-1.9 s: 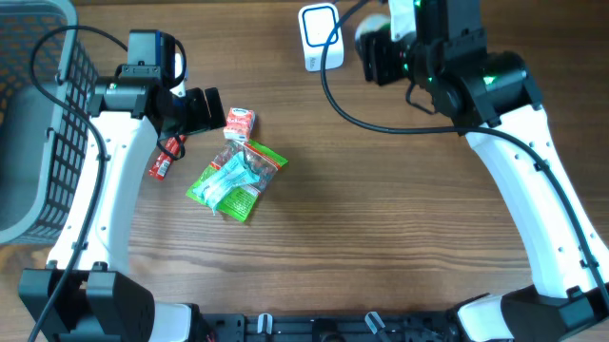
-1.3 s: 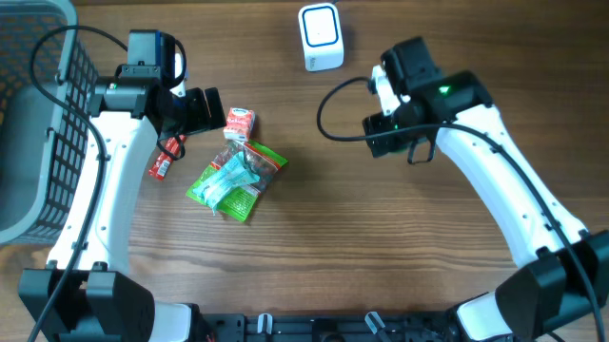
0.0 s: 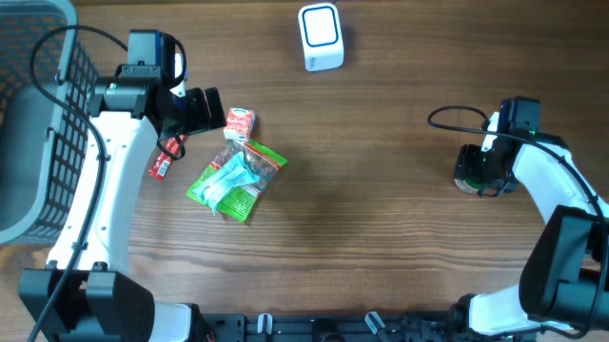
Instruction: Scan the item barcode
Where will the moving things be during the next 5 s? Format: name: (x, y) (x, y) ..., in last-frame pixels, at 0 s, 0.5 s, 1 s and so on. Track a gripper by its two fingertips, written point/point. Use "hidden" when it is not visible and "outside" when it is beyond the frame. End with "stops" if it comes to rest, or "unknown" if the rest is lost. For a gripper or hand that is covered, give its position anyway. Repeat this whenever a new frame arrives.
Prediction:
robot's right gripper: (458, 170)/(487, 177) (463, 148)/(510, 160) (413, 97)/(453, 111) (325, 138)/(332, 141) (260, 172)/(284, 176) (243, 170)/(265, 172) (242, 172)/(264, 174) (234, 174)/(255, 175) (249, 176)/(249, 176) (250, 178)/(250, 178) (259, 165)/(260, 165)

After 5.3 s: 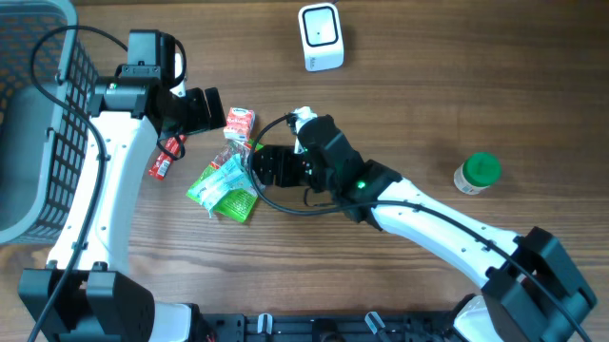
light blue packet: (222, 184) (221, 184) (220, 184) (223, 182) (264, 174) (325, 188) (334, 202) (334, 202) (335, 203) (339, 201) (339, 201)
robot's right gripper: (249, 159)/(278, 159) (228, 175)/(255, 183) (238, 181)/(244, 183) (237, 179)/(237, 179) (288, 167)/(289, 167) (339, 178)/(340, 178) (336, 175)/(360, 176) (310, 188)/(311, 188) (314, 210)/(314, 210) (312, 206)/(312, 206) (309, 187)/(309, 187)

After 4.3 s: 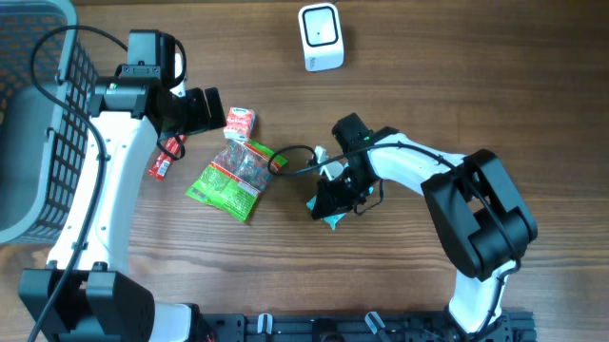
robot's right gripper: (314, 216)/(314, 216) (307, 187)/(307, 187) (318, 191)/(318, 191) (318, 192)/(318, 192) (333, 202)/(334, 202) (335, 210)/(343, 208) (323, 186)/(349, 180) (341, 180)/(372, 167) (344, 186)/(373, 174) (338, 187)/(357, 178) (335, 196)/(355, 187)

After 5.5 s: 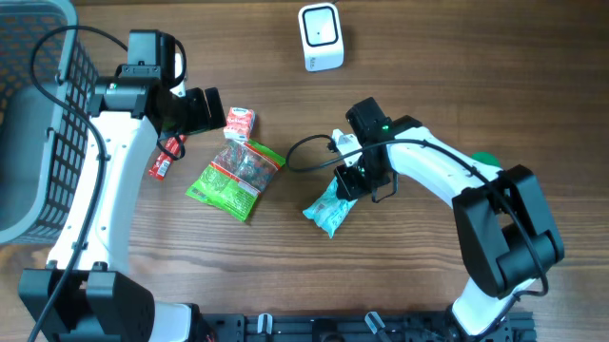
light blue packet: (332, 205) (326, 170) (341, 104) (345, 41) (338, 8) hidden (321, 2) (321, 8) (339, 50) (361, 100) (387, 150)
robot's right gripper: (341, 196)/(343, 195) (341, 158)/(342, 157) (352, 104)/(354, 103) (382, 7)/(386, 6) outside outside outside (314, 4)/(315, 3) outside (356, 23)/(357, 21) (394, 138)/(396, 137)

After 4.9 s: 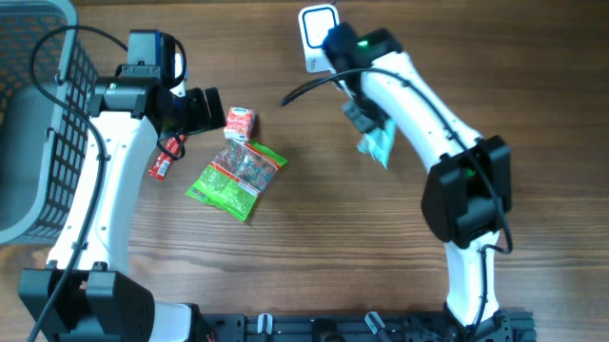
light blue packet: (379, 141) (404, 168) (407, 167) (415, 167) (433, 168) (451, 168) stops
robot's right gripper: (383, 125)/(385, 124) (396, 153)/(427, 140) (360, 141)/(376, 140) (378, 159)/(378, 159) (410, 173)/(410, 173) (431, 170)/(432, 170) (404, 160)/(408, 160) (283, 136)/(319, 142) (245, 134)/(269, 139) (237, 115)/(256, 123) (237, 119)/(256, 128)

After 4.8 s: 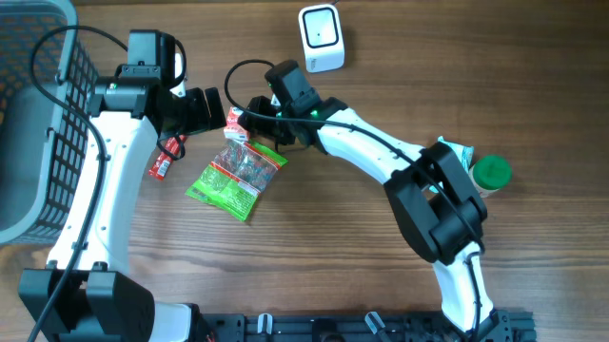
small red and white pack: (239, 124) (239, 124) (238, 125) (239, 126) (243, 126) (242, 125) (237, 122) (236, 121) (238, 121) (282, 112) hidden
robot's right gripper: (240, 121)/(257, 129) (235, 119)/(256, 131) (238, 124)/(249, 132) (243, 130)/(251, 135) (242, 102)/(268, 110) (244, 123)/(263, 136) (235, 122)/(247, 132) (234, 125)/(245, 134) (241, 129)/(243, 131) (290, 123)/(294, 123) (350, 164)/(354, 163)

